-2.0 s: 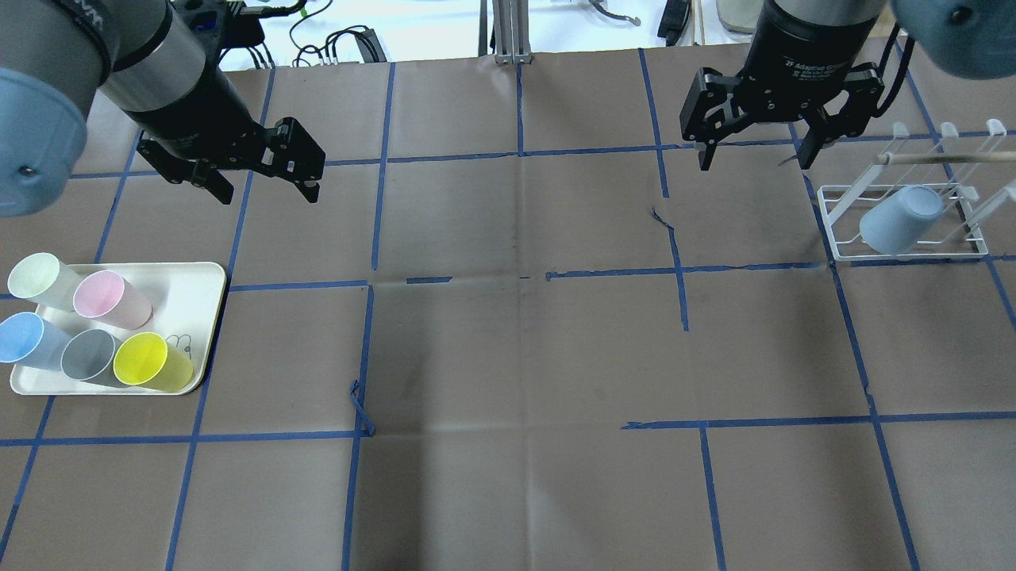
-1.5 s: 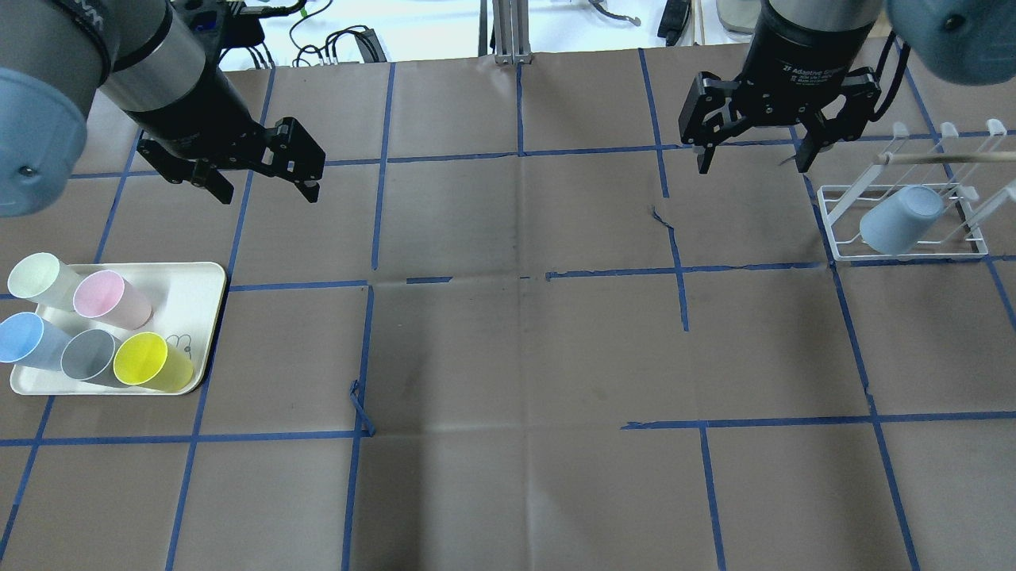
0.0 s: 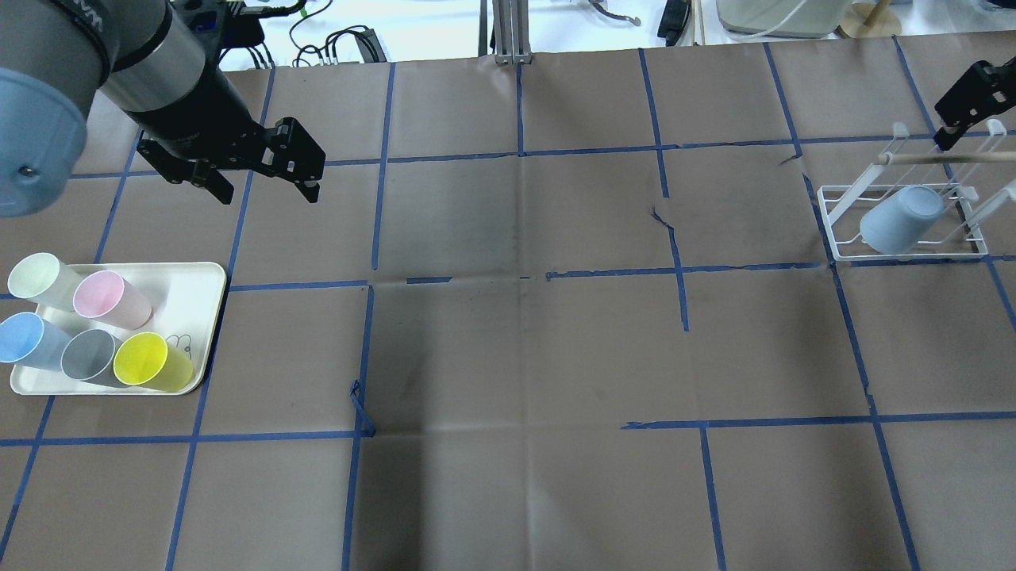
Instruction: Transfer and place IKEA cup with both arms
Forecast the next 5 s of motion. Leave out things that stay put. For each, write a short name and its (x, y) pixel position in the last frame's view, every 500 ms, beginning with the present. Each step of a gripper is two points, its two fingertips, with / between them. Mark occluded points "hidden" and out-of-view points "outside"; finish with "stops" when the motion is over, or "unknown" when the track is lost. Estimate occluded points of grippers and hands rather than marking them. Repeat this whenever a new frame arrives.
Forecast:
light blue cup: (900, 219) (900, 219) (900, 219) (900, 220) (900, 224) (902, 228) (912, 218) (940, 191) (922, 161) (798, 142) (677, 126)
robot's left gripper: (234, 197)/(312, 195) (234, 197)/(312, 195) (234, 197)/(312, 195) (234, 197)/(312, 195) (234, 197)/(312, 195) (234, 197)/(312, 195) (234, 197)/(312, 195) (234, 200)/(312, 198) (236, 222)/(311, 207) (252, 233)/(310, 204) (278, 242)/(308, 202)
robot's right gripper: (942, 143)/outside (929, 170)/(998, 159) (889, 212)/(953, 204) (876, 224)/(938, 215) (879, 218)/(937, 209) (881, 222)/(930, 216) (888, 218)/(934, 212) (919, 183)/(969, 176) (946, 148)/(999, 143) (840, 128)/(877, 143) (649, 98)/(671, 141)

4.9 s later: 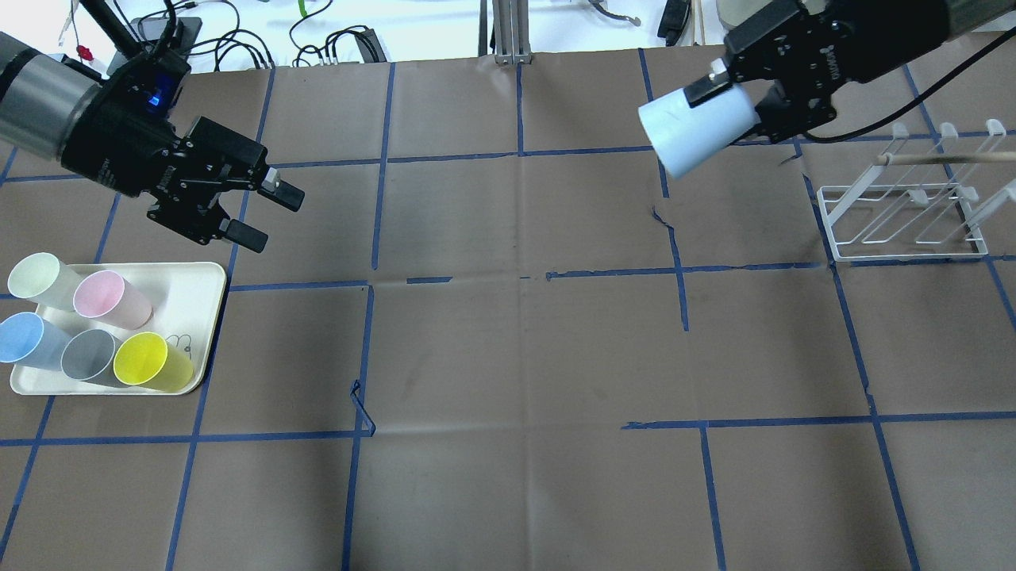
light blue cup: (697, 127) (589, 124) (482, 121) (460, 124) (459, 127) (458, 126) (453, 123) (445, 125) (396, 173) (303, 228) (215, 253)
robot's left gripper: (267, 243)/(302, 205) (325, 218)/(337, 167) (346, 169)/(344, 106) (392, 124)/(383, 46) (422, 115)/(419, 55) (427, 103)/(426, 90) (424, 95)/(424, 92) (419, 96)/(419, 94) (384, 125)/(384, 123) (303, 213)/(305, 213) (221, 236)/(223, 236)
robot's right gripper: (687, 102)/(711, 141) (507, 89)/(522, 146) (460, 85)/(472, 147) (455, 92)/(467, 154) (454, 92)/(466, 154) (454, 92)/(466, 154) (464, 77)/(478, 159) (477, 68)/(491, 156) (581, 101)/(606, 170) (631, 130)/(685, 170) (667, 156)/(745, 158)

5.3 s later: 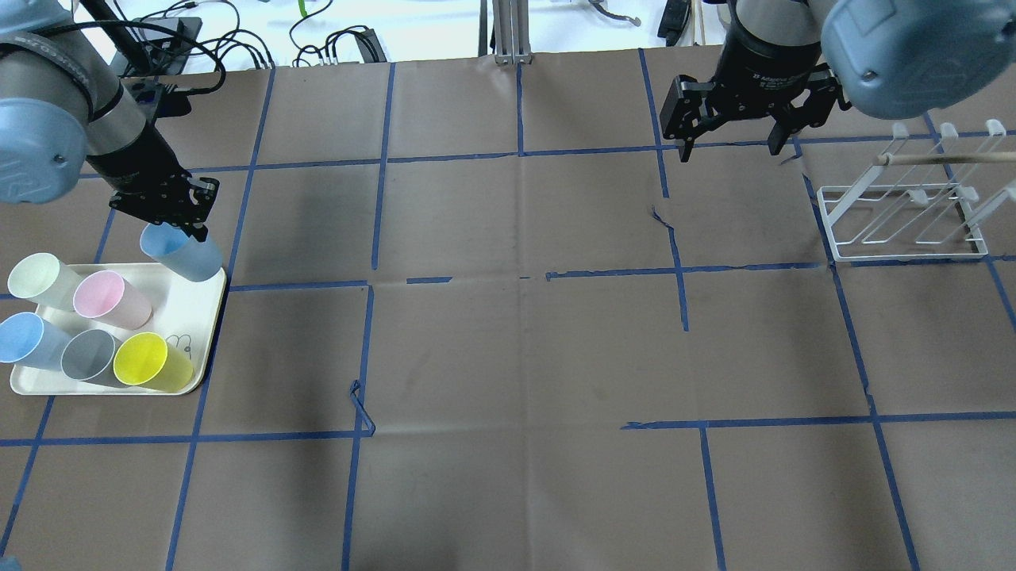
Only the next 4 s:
light blue cup: (181, 251) (166, 273) (172, 294) stops
robot's left gripper: (199, 236)/(201, 236) (185, 264)/(187, 264) (190, 283)/(192, 283) (186, 283)/(193, 282) (152, 263)/(205, 262) (165, 218)/(234, 220) (231, 190)/(308, 193) (254, 187)/(332, 188) (248, 189)/(328, 189)
robot's right gripper: (687, 153)/(769, 148) (702, 131)/(787, 127) (707, 133)/(791, 133) stops

